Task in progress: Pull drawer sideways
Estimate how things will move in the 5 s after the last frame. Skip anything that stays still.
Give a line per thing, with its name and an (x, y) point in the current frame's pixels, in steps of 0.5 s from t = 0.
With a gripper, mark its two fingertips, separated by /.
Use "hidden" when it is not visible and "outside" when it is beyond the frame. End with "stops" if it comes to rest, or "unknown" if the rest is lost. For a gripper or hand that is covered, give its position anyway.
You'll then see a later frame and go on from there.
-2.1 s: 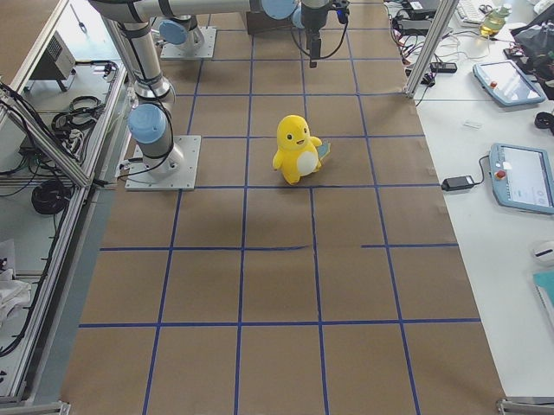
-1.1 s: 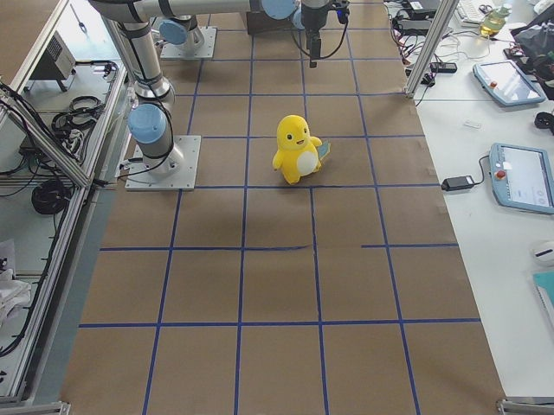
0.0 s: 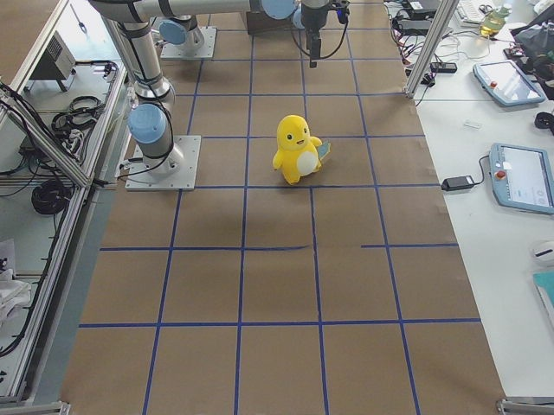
robot's left gripper: outside/(289, 1) outside/(289, 1) outside/(289, 1) outside/(289, 0) outside outside outside outside/(292, 0) outside/(293, 1) outside/(296, 2) (297, 0)/(296, 5)

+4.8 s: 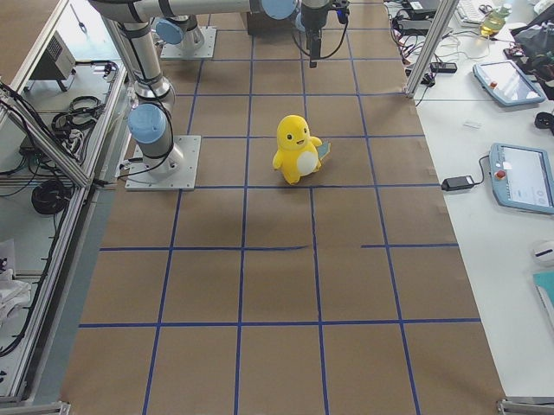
robot's left gripper: outside/(296, 4) (297, 1)/(297, 6) (297, 3)/(297, 8) (299, 5)/(298, 9) (299, 5)/(299, 10) (299, 6)/(299, 11) (299, 7)/(298, 12) (299, 7)/(298, 12) (300, 7)/(299, 13) (301, 6)/(300, 17) (308, 4)/(306, 22)

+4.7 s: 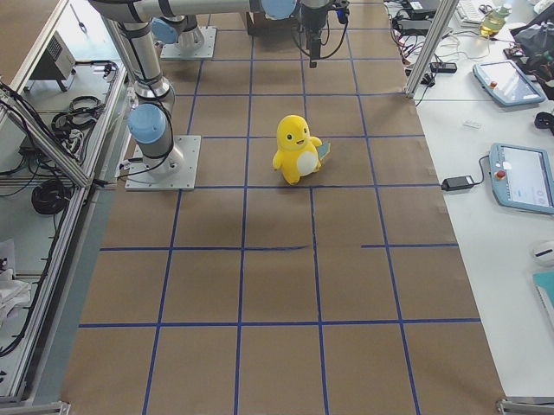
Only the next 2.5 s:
robot's left gripper: (304, 4)/(302, 19) (308, 4)/(307, 22) outside/(304, 7) outside outside outside

